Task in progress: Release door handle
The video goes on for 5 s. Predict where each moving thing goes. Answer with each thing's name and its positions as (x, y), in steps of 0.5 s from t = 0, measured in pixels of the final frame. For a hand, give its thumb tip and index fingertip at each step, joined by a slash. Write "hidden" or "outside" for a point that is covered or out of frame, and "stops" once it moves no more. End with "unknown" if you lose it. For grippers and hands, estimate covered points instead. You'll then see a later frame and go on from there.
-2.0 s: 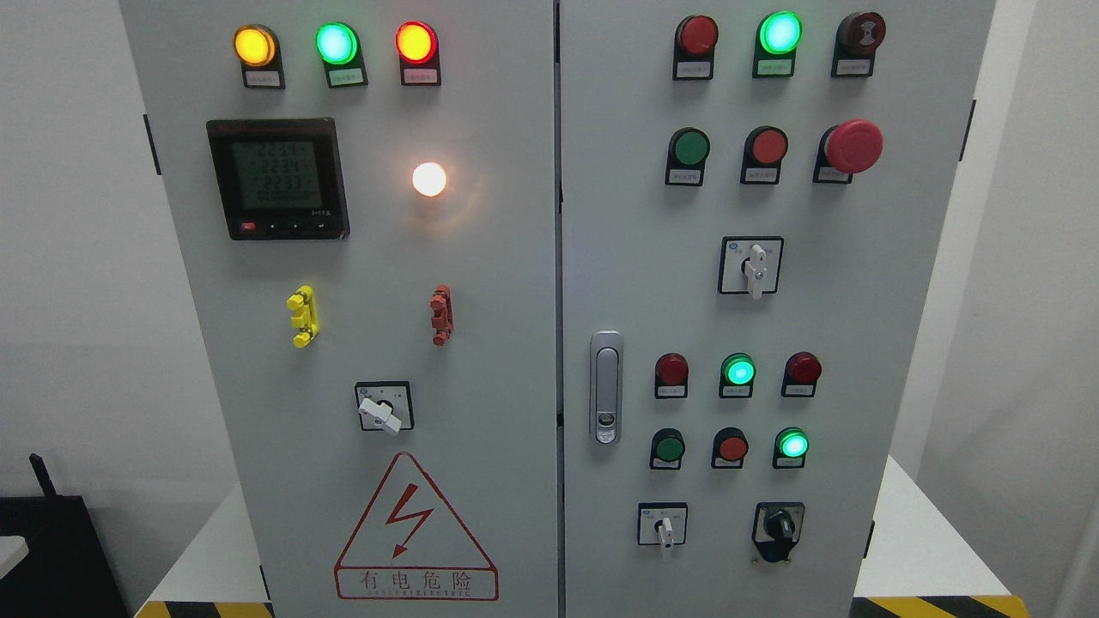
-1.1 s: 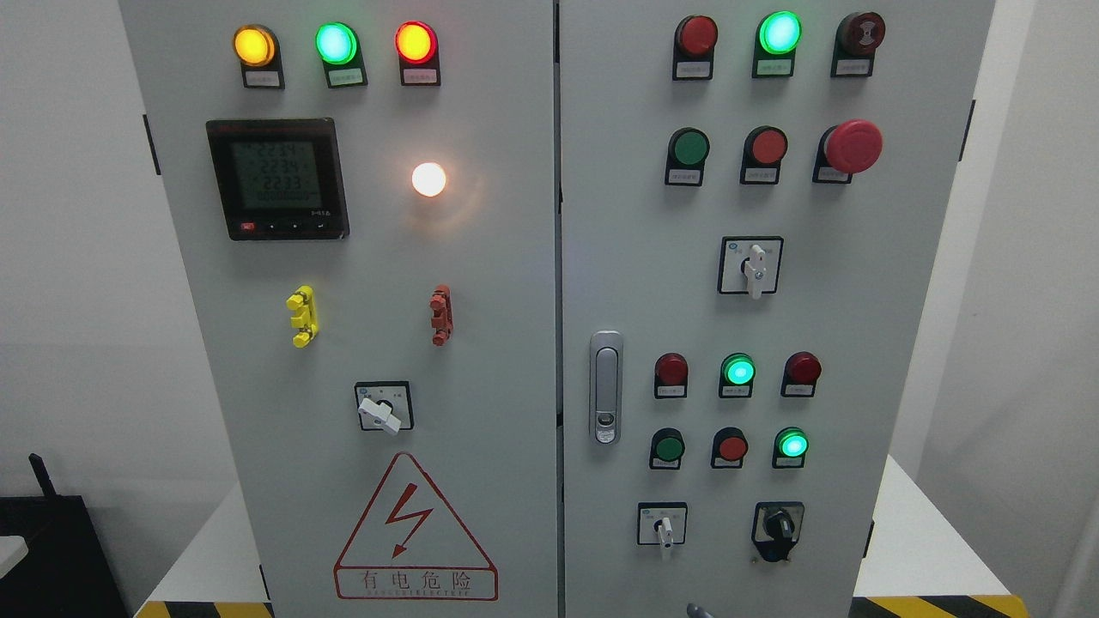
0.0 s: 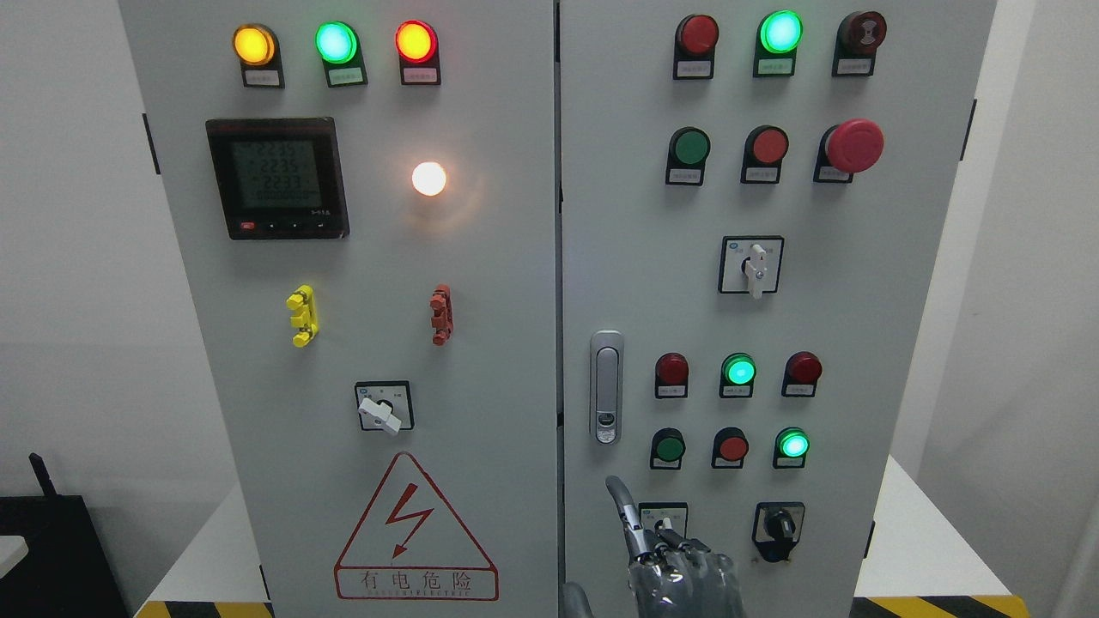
grey five-fingered robot hand: (570, 585)/(610, 479) (550, 551)/(586, 448) (555, 539)/(589, 440) (561, 538)/(596, 439) (568, 538)/(602, 438) (573, 537)/(608, 438) (571, 537)/(607, 438) (568, 539)/(606, 440) (569, 539)/(606, 455) (575, 522)/(611, 476) (572, 497)/(619, 492)

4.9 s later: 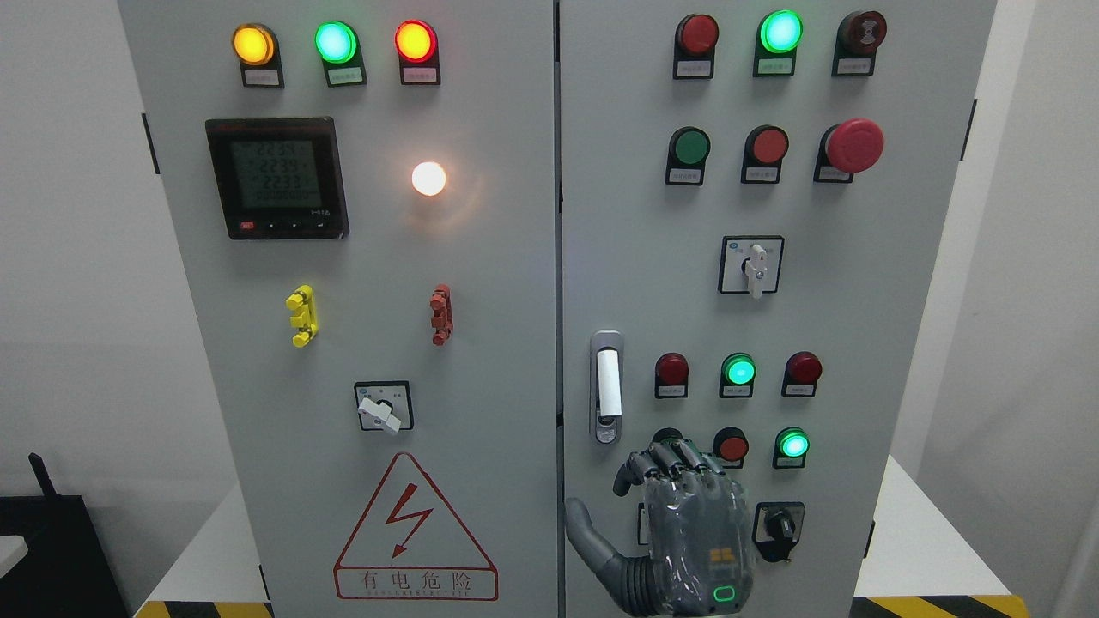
grey five-fingered robot hand: (574, 501)/(618, 491) (563, 477)/(623, 498) (563, 450)/(626, 477) (569, 434)/(627, 461) (574, 424)/(629, 453) (581, 418)/(633, 449) (587, 413)/(636, 445) (592, 411)/(640, 445) (597, 409)/(646, 445) (606, 408)/(656, 446) (617, 406)/(664, 441)

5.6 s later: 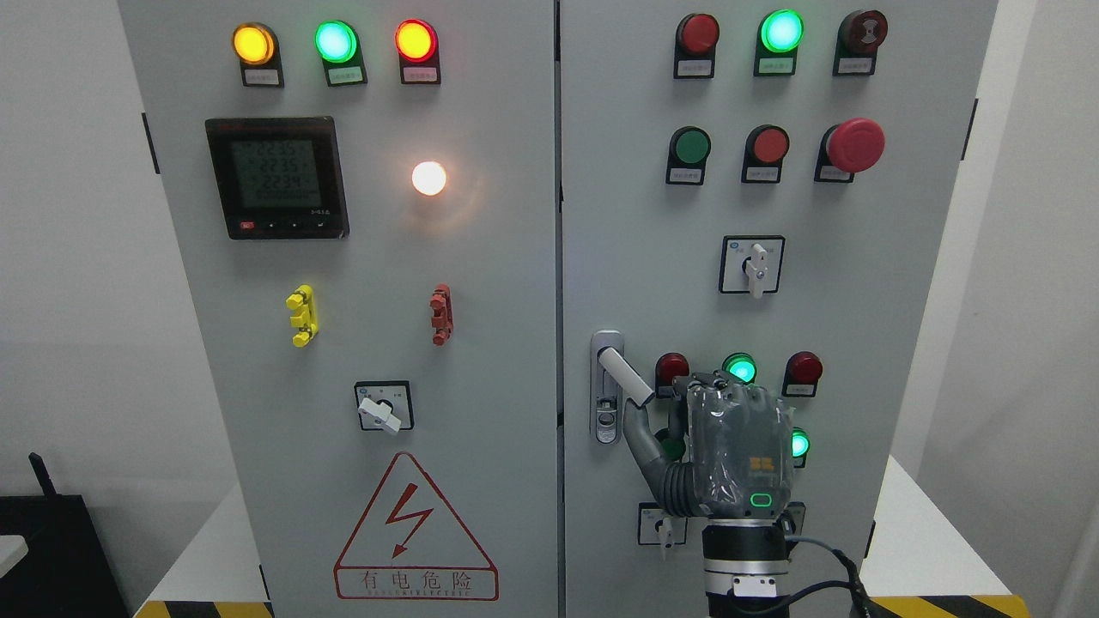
grey five-fingered robot hand: (630, 403)/(675, 436) (639, 397)/(682, 433) (644, 393)/(687, 429) (649, 390)/(692, 424) (651, 386)/(693, 421) (653, 383)/(694, 419) (646, 388)/(689, 425) (634, 400)/(679, 441) (645, 413)/(690, 454) (673, 437)/(709, 460) (722, 461)/(739, 433)

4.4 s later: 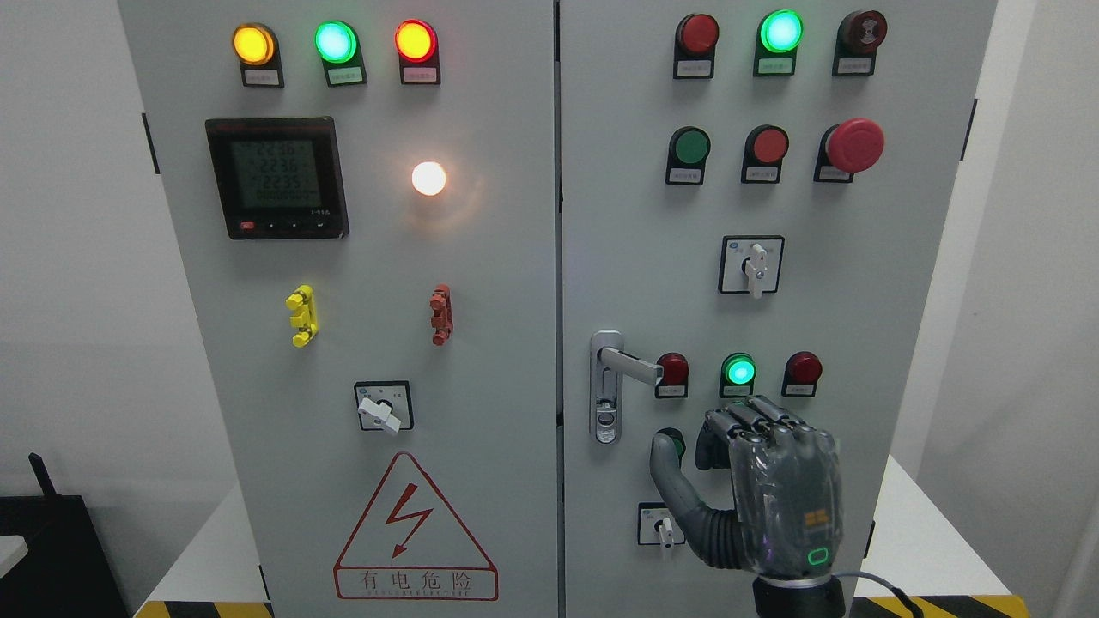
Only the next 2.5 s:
grey five-fingered robot hand: (665, 433)/(704, 465) (713, 457)/(734, 438) (749, 480)/(773, 403) (766, 485)/(799, 388) (772, 486)/(807, 384) (775, 486)/(811, 380)

